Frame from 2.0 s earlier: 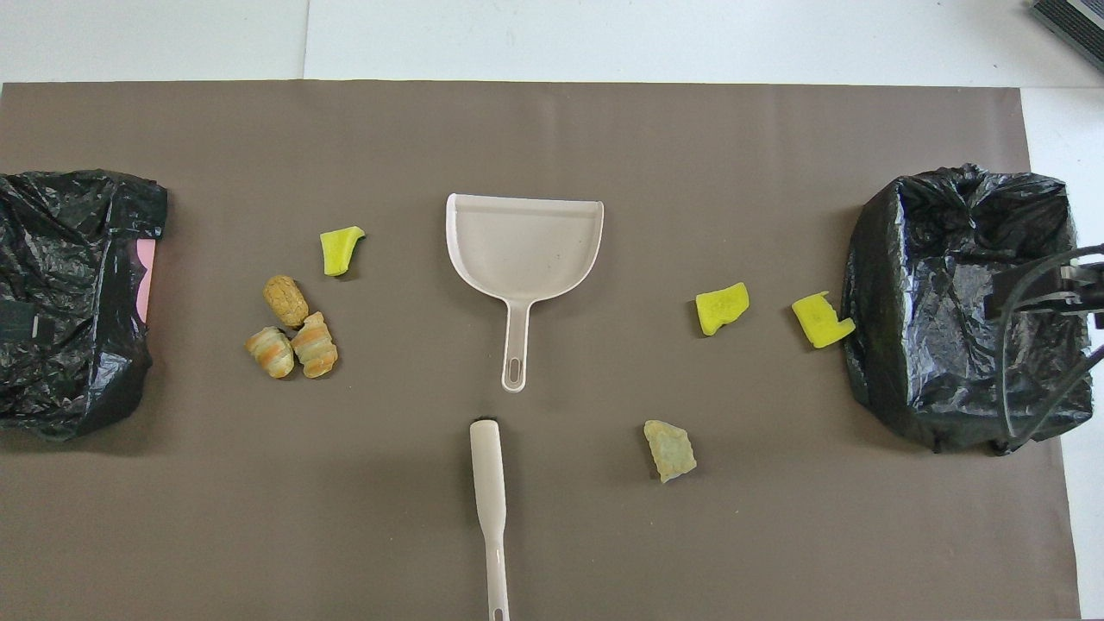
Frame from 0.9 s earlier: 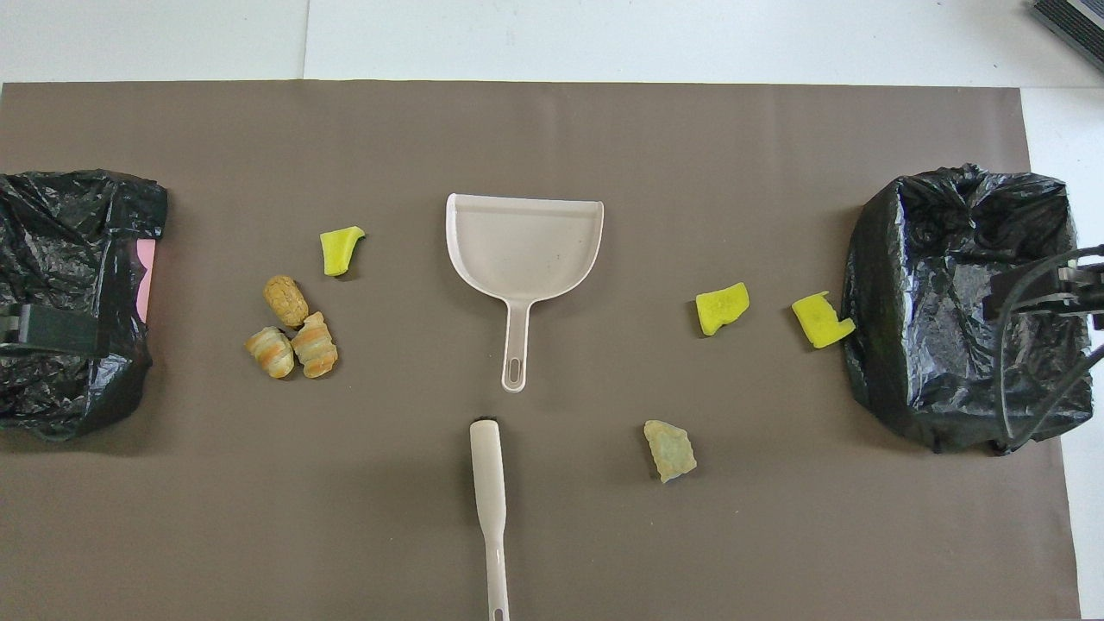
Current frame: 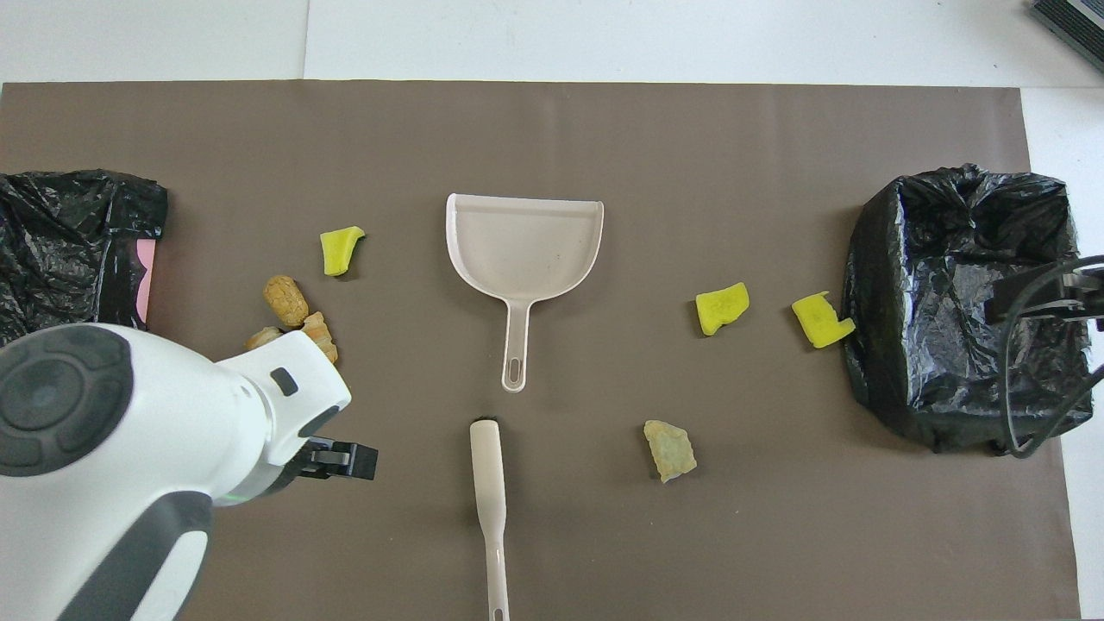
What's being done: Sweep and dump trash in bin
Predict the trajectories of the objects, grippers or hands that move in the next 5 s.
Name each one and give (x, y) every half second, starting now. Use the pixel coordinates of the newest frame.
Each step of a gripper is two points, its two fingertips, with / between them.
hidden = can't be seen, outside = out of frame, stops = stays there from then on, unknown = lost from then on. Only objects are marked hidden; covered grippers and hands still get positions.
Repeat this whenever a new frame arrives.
beige dustpan: (523, 264) (523, 264) (523, 264) (523, 264) (523, 264) (523, 264) (523, 264) (526, 265) (511, 259) (519, 267) (576, 306)
beige hand brush: (490, 514) (490, 514) (490, 514) (490, 514) (492, 514) (478, 517) (428, 519) (349, 515) (225, 459) (147, 401) (174, 398)
robot's left gripper: (355, 464)/(268, 455) (443, 508)/(365, 505) (515, 542)/(445, 541) (527, 562)/(460, 563) (514, 566)/(479, 566) (490, 577)/(472, 576) (443, 580)/(423, 580) (364, 590)/(342, 590) (238, 521)/(215, 526) (150, 444)/(128, 449) (175, 444)/(155, 447)
robot's right gripper: (1097, 317)/(994, 312) (981, 301)/(887, 307) (805, 282)/(725, 282) (667, 293)/(595, 287) (590, 303)/(524, 295) (560, 321)/(497, 314) (541, 331)/(502, 327) (538, 334)/(508, 331) (532, 332)/(511, 334) (586, 308)/(569, 323) (668, 306)/(661, 328)

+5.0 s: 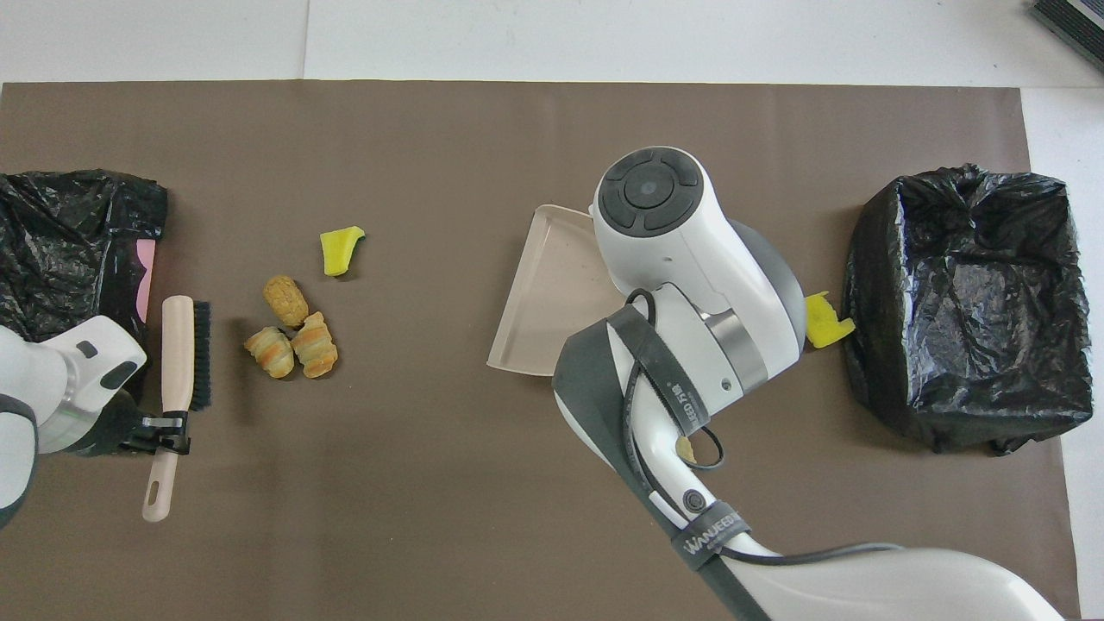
beige dustpan: (578, 307) (586, 340) (581, 339) (576, 338) (567, 338) (566, 338) (566, 338) (566, 338) (566, 338) (566, 338) (557, 340)
beige hand brush: (176, 398) (221, 367) (278, 367) (336, 368) (406, 377) (460, 382) (465, 362) (330, 313) (259, 290) (286, 274) (349, 305)
yellow sponge piece: (340, 248) (340, 248) (347, 248) (354, 248) (354, 248) (354, 248) (354, 248) (354, 248) (354, 248) (354, 248) (394, 265)
brown nugget: (286, 300) (289, 300) (329, 300) (371, 300) (438, 306) (481, 308) stops
striped pastry piece: (271, 352) (274, 352) (324, 352) (374, 352) (441, 360) (481, 359) stops
striped pastry piece: (314, 345) (317, 345) (364, 349) (412, 354) (477, 374) (503, 389) stops
robot's left gripper: (178, 444)/(157, 447) (225, 412)/(206, 415) (281, 405)/(263, 407) (351, 411)/(333, 412) (421, 419)/(404, 421) (480, 429)/(462, 430) (486, 408)/(467, 409) (341, 363)/(321, 364) (244, 341)/(224, 338) (280, 315)/(262, 311) (344, 344)/(326, 340)
robot's right gripper: (670, 306)/(663, 328) (666, 323)/(665, 346) (662, 325)/(661, 347) (653, 321)/(653, 343) (646, 318)/(647, 340) stops

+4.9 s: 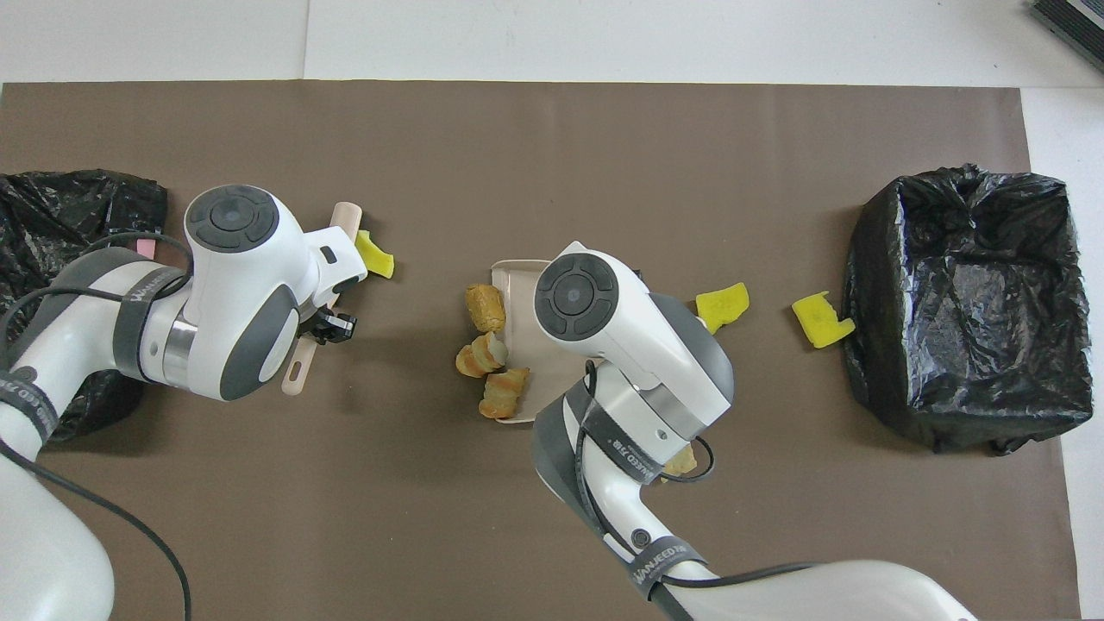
beige dustpan: (561, 340) (547, 341) (542, 342) (545, 339) (561, 325) (600, 308) (701, 292) (861, 278) (996, 279) (1070, 281) (1082, 272)
beige hand brush: (326, 291) (408, 339) (447, 367) (464, 370) (454, 365) (402, 398) (449, 468) (501, 497) (530, 512) stops
yellow sponge piece: (371, 255) (453, 290) (490, 303) (500, 304) (512, 287) (547, 270) (645, 255) (800, 237) (937, 236) (1011, 240) (989, 227)
brown nugget: (485, 307) (500, 313) (515, 321) (522, 323) (543, 308) (584, 288) (685, 273) (842, 257) (982, 257) (1057, 260) (1020, 253)
striped pastry piece: (481, 354) (478, 354) (492, 356) (504, 354) (518, 339) (555, 322) (655, 311) (811, 297) (947, 300) (1024, 307) (1034, 301)
striped pastry piece: (504, 393) (488, 395) (493, 398) (502, 394) (512, 378) (546, 363) (650, 355) (807, 344) (945, 348) (1002, 354) (969, 345)
robot's left gripper: (320, 335)/(303, 331) (414, 382)/(396, 380) (459, 412)/(442, 413) (483, 409)/(465, 413) (481, 408)/(463, 413) (406, 437)/(385, 441) (464, 515)/(444, 516) (521, 543)/(502, 544) (547, 560)/(529, 561) stops
robot's right gripper: (642, 319)/(643, 341) (626, 319)/(627, 341) (624, 322)/(625, 343) (626, 321)/(627, 342) (645, 308)/(645, 330) (685, 286)/(686, 308) (794, 258)/(798, 281) (978, 228)/(983, 253) outside outside outside

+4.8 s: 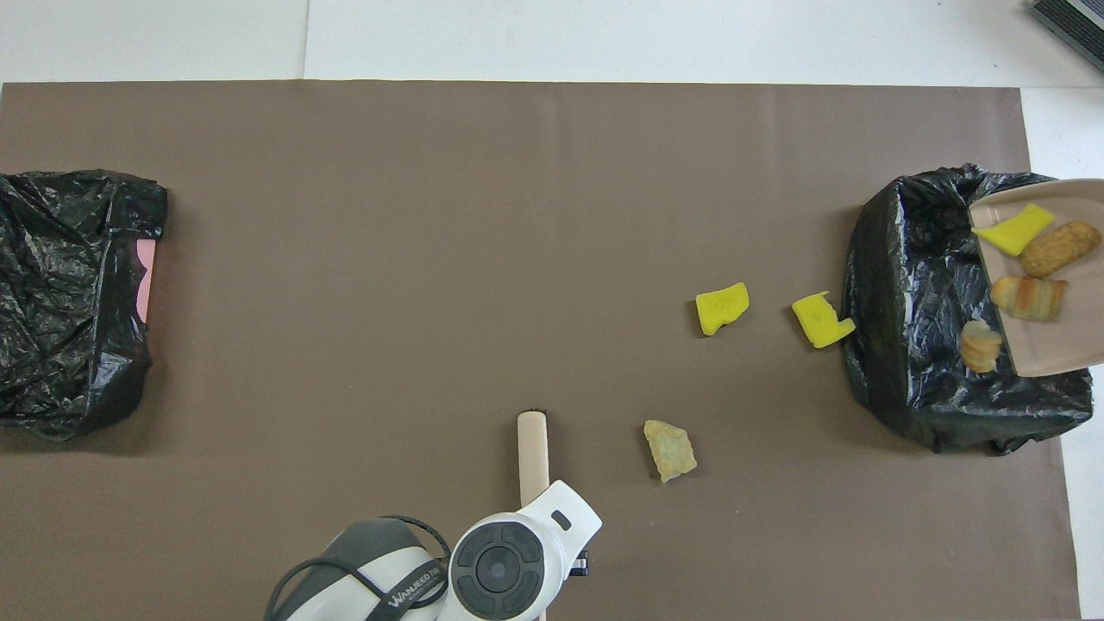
beige dustpan: (1080, 269) (1085, 276) (1095, 282) (1090, 279) (1036, 259) (932, 231) (815, 214) (707, 220) (616, 241) (559, 253) (554, 257)
yellow sponge piece: (1014, 229) (956, 223) (934, 224) (937, 228) (937, 228) hidden hidden hidden (937, 228) stops
brown nugget: (1059, 248) (970, 258) (936, 269) (940, 276) (940, 276) hidden hidden hidden (940, 276) stops
striped pastry piece: (1030, 298) (1038, 305) (1020, 327) (991, 352) (980, 357) (980, 357) hidden hidden (980, 357) stops
striped pastry piece: (980, 345) (955, 345) (948, 346) (949, 347) (945, 348) (945, 348) hidden hidden (945, 348) stops
robot's left gripper: (546, 560)/(528, 560) (543, 554)/(524, 554) (543, 546)/(521, 546) (556, 527)/(495, 531) (485, 421)/(419, 437) (374, 353)/(304, 373) (275, 337)/(202, 354) (160, 304)/(78, 318) (79, 270)/outside (77, 279)/outside (79, 281)/outside
robot's right gripper: outside outside outside outside outside (1070, 227)/(1065, 254) (919, 253)/(905, 275) (770, 290)/(750, 303) (656, 324)/(633, 328) (572, 321)/(550, 321) (572, 329)/(546, 329)

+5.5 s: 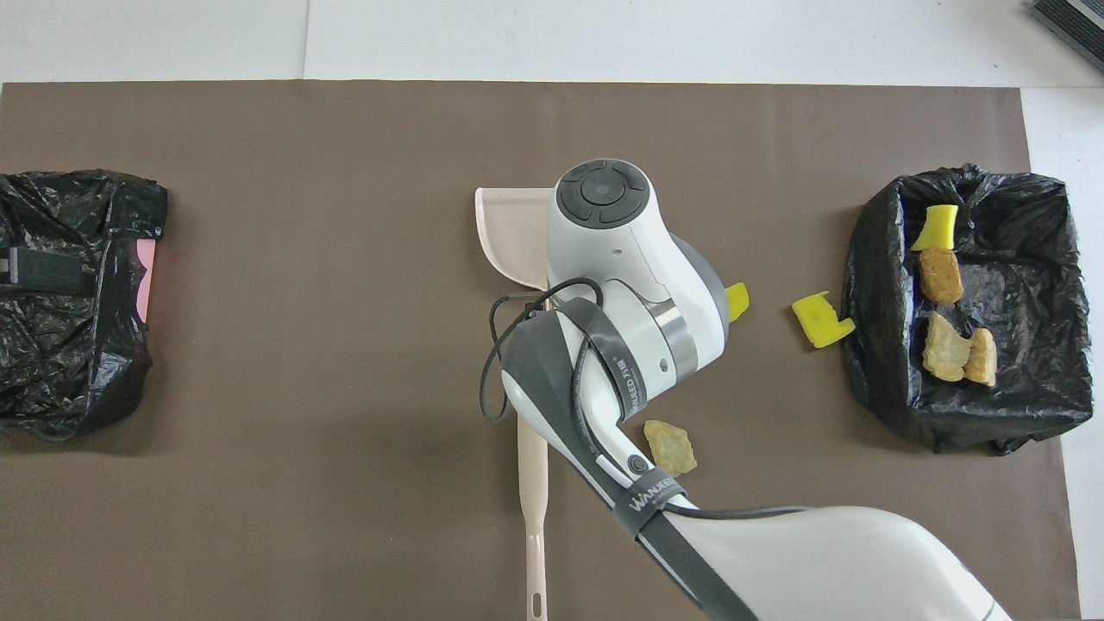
beige hand brush: (533, 504) (533, 504) (533, 504) (533, 504) (532, 505) (549, 499) (633, 454) (744, 403) (806, 397) (839, 413) (803, 402)
yellow sponge piece: (821, 319) (821, 319) (821, 319) (821, 319) (821, 319) (821, 319) (821, 319) hidden hidden (821, 319) (791, 299)
robot's left gripper: (80, 284)/outside (81, 289)/outside (81, 291)/outside (86, 291)/outside (141, 290)/(40, 291) (219, 251)/(124, 253) (304, 221)/(218, 227) (452, 246)/(377, 247) (552, 282)/(485, 277) (589, 330)/(527, 323) (579, 342)/(525, 336)
robot's right gripper: (619, 342)/(552, 343) (631, 415)/(559, 415) (600, 503)/(531, 500) (565, 540)/(513, 538) (545, 560)/(516, 559) (550, 559)/(532, 557) (638, 518)/(618, 514) (754, 444)/(734, 440) (828, 444)/(809, 439) (844, 463)/(825, 457) (798, 456)/(780, 451)

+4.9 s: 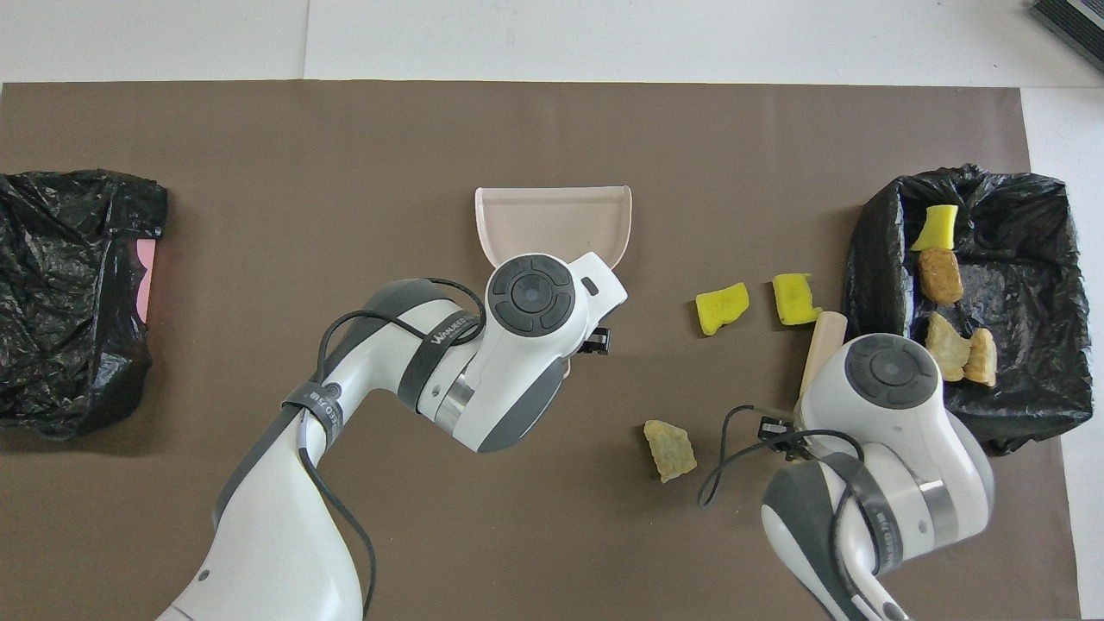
beige dustpan: (554, 257) (563, 251) (529, 234) (507, 275) (510, 308) (514, 323) (514, 323) (512, 326) (498, 362) (508, 424) (516, 430)
beige hand brush: (809, 405) (765, 376) (794, 346) (822, 321) (797, 321) (714, 346) (625, 376) (626, 378) (683, 425) (712, 515) (674, 504)
yellow sponge piece: (721, 307) (707, 301) (706, 300) (706, 300) (691, 305) (633, 327) (546, 362) (533, 366) (517, 407) (522, 467) (533, 473)
yellow sponge piece: (795, 300) (761, 288) (757, 286) (757, 286) (736, 289) (663, 308) (567, 347) (555, 352) (543, 392) (550, 458) (559, 462)
pale bread chunk: (669, 450) (669, 450) (669, 450) (669, 450) (669, 450) (669, 450) hidden hidden (669, 450) (669, 450) (646, 434)
robot's left gripper: (582, 343)/(524, 335) (558, 338)/(536, 335) (481, 315)/(462, 302) (411, 326)/(401, 307) (414, 357)/(407, 336) (415, 363)/(408, 342) (415, 364)/(408, 343) (415, 364)/(408, 343) (387, 406)/(383, 384) (402, 467)/(398, 444) (411, 468)/(407, 445)
robot's right gripper: (808, 456)/(789, 451) (771, 439)/(751, 437) (812, 401)/(792, 403) (856, 360)/(838, 364) (831, 362)/(813, 366) (730, 391)/(713, 393) (626, 427)/(609, 430) (642, 422)/(624, 423) (689, 482)/(669, 478) (708, 582)/(689, 575) (675, 559)/(657, 554)

